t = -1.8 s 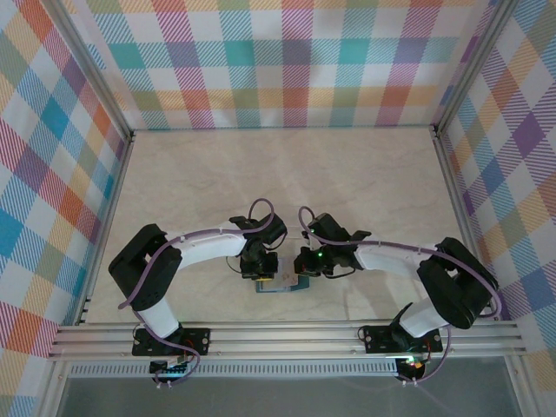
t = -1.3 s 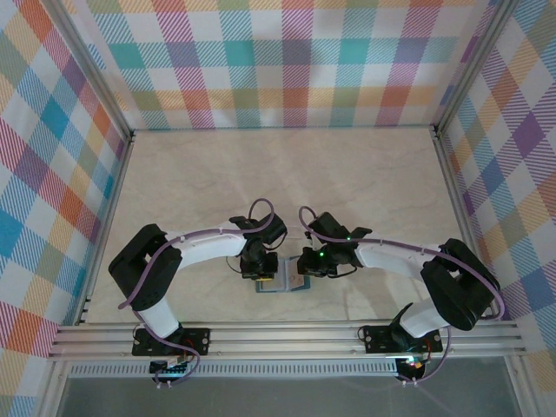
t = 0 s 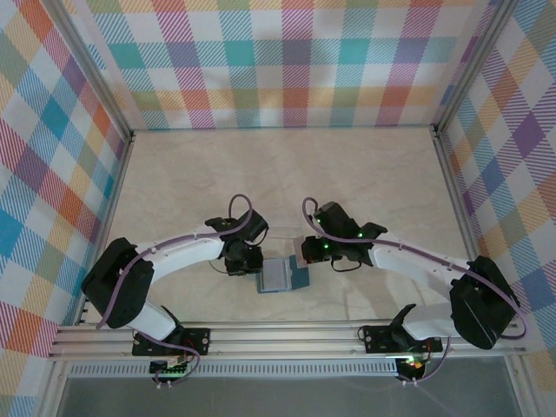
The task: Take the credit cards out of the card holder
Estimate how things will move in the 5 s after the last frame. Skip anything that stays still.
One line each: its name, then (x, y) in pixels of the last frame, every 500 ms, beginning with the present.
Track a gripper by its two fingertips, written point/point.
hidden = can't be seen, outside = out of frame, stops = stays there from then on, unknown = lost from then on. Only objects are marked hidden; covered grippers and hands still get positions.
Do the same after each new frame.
pale patterned credit card: (301, 252) hidden hidden hidden hidden hidden hidden hidden (288, 230) stops
robot's left gripper: (252, 271)/(255, 270) (247, 273)/(250, 272) (244, 270)/(247, 269) (241, 273)/(244, 272) stops
robot's right gripper: (304, 252)/(304, 252) (291, 220)/(291, 219) (288, 216)/(288, 215) (290, 225)/(290, 224) (293, 232)/(292, 224) (289, 224)/(288, 211) (289, 233)/(288, 217) (288, 231)/(287, 220) (286, 222)/(286, 215) (287, 222)/(286, 214) (285, 217)/(286, 206)

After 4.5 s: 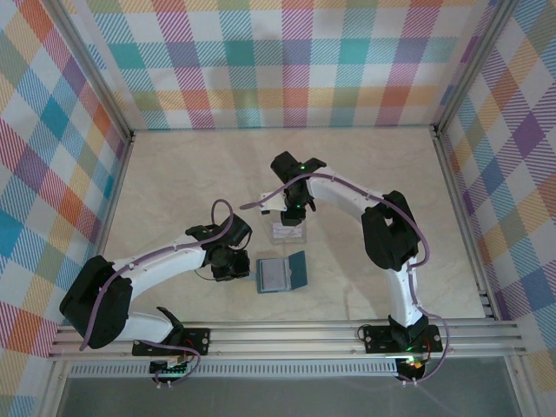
robot's left gripper: (240, 274)/(243, 274) (241, 275)/(244, 274) (249, 271)/(250, 271) (255, 265)/(255, 265) (253, 275)/(253, 275) stops
robot's right gripper: (287, 222)/(286, 214) (285, 217)/(286, 206) (279, 228)/(285, 226) (272, 263)/(276, 264) (266, 272)/(269, 273) (265, 275)/(272, 276) (273, 275)/(289, 274) (287, 275)/(308, 272) (296, 277)/(318, 271) (297, 271)/(317, 267) (289, 266)/(298, 265)

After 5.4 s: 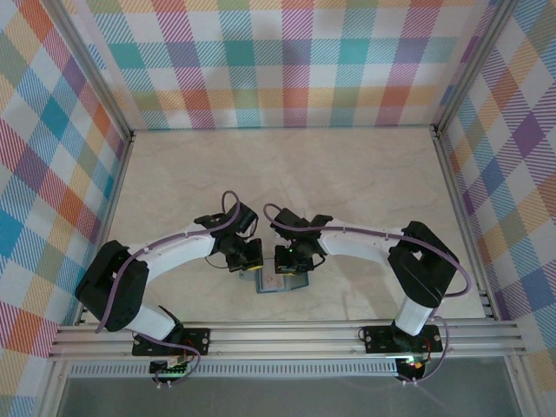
pale patterned credit card: (274, 275) (274, 275) (274, 275) (273, 274) (273, 274) (273, 274) (273, 274) (274, 273) (280, 272) (288, 271) (292, 271)
robot's right gripper: (280, 271)/(285, 272) (277, 271)/(280, 271) (277, 272)/(284, 273) (279, 270)/(287, 272) (281, 267)/(289, 268) (279, 270)/(286, 272) (275, 271)/(282, 272) (277, 272)/(281, 273) (284, 269)/(286, 270) (295, 266)/(296, 266) (295, 265)/(298, 265)

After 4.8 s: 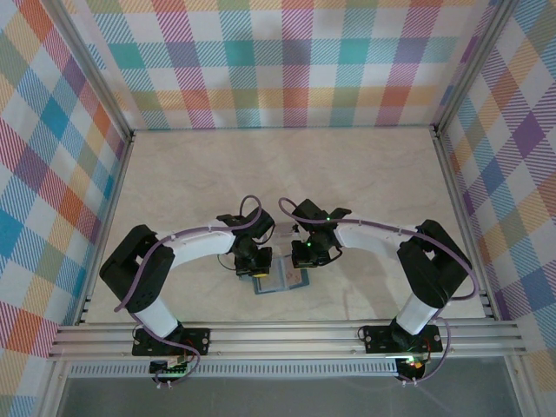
pale patterned credit card: (294, 270) (291, 271) (298, 267) (302, 249) hidden hidden (288, 227) stops
robot's left gripper: (264, 274)/(264, 274) (264, 274)/(264, 274) (263, 273)/(264, 273) (250, 261)/(252, 261) (240, 265)/(245, 263) (239, 266)/(244, 265) (239, 268)/(243, 267) (239, 268)/(244, 267) (244, 272)/(247, 271) (249, 273)/(251, 273) (253, 265)/(254, 265)
robot's right gripper: (297, 266)/(299, 266) (292, 268)/(297, 268) (297, 263)/(299, 263) (298, 242)/(299, 242) (288, 218)/(289, 217) (289, 220)/(289, 219) (291, 229)/(291, 227) (288, 219)/(287, 213) (288, 212)/(291, 206) (297, 225)/(302, 222) (291, 251)/(296, 252)

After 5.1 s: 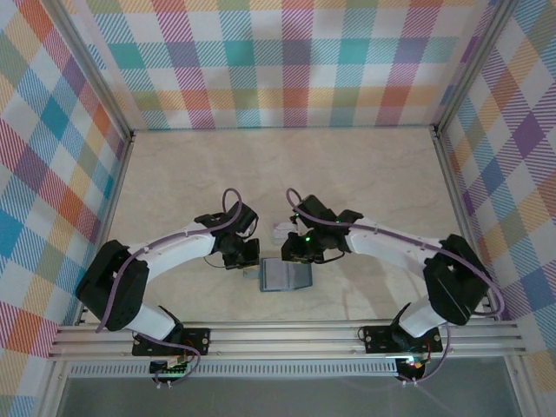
robot's left gripper: (255, 264)/(256, 264) (253, 274)/(253, 274) (253, 274)/(253, 274) (253, 274)/(253, 273) (252, 273)/(253, 273) (252, 273)/(253, 273) (251, 274)/(252, 274) (255, 265)/(255, 265) (266, 267)/(266, 267) stops
robot's right gripper: (283, 259)/(288, 260) (266, 270)/(271, 271) (266, 272)/(273, 273) (272, 272)/(288, 272) (283, 270)/(304, 267) (297, 275)/(318, 271) (298, 276)/(320, 272) (289, 264)/(306, 264) (283, 264)/(288, 265) (277, 268)/(284, 269) (279, 270)/(286, 271)

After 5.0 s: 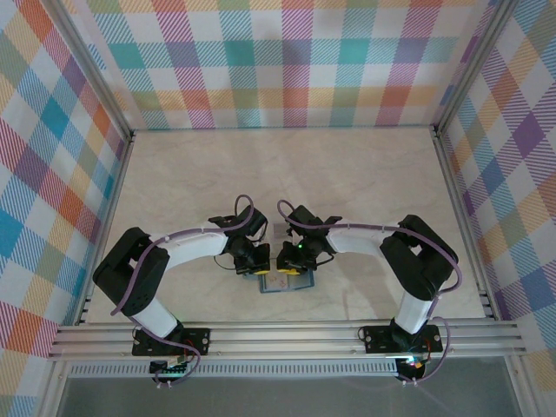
pale patterned credit card: (276, 275) (278, 274) (279, 274) (280, 274) (281, 274) (279, 274) (293, 270) (295, 269) hidden hidden hidden
robot's left gripper: (267, 271)/(267, 271) (264, 272)/(264, 272) (271, 270)/(271, 270) (271, 274)/(271, 274) (270, 274)/(271, 274) (270, 274)/(271, 274) (270, 274)/(271, 274) (270, 274)/(271, 274) (270, 273)/(271, 273) (263, 260)/(263, 260) (247, 263)/(249, 262)
robot's right gripper: (279, 270)/(286, 271) (283, 268)/(290, 270) (286, 267)/(293, 269) (286, 270)/(293, 272) (285, 271)/(290, 272) (284, 269)/(286, 270) (298, 265)/(299, 265) (295, 267)/(299, 267) (296, 266)/(297, 266) (301, 254)/(302, 254) (300, 228)/(300, 228)

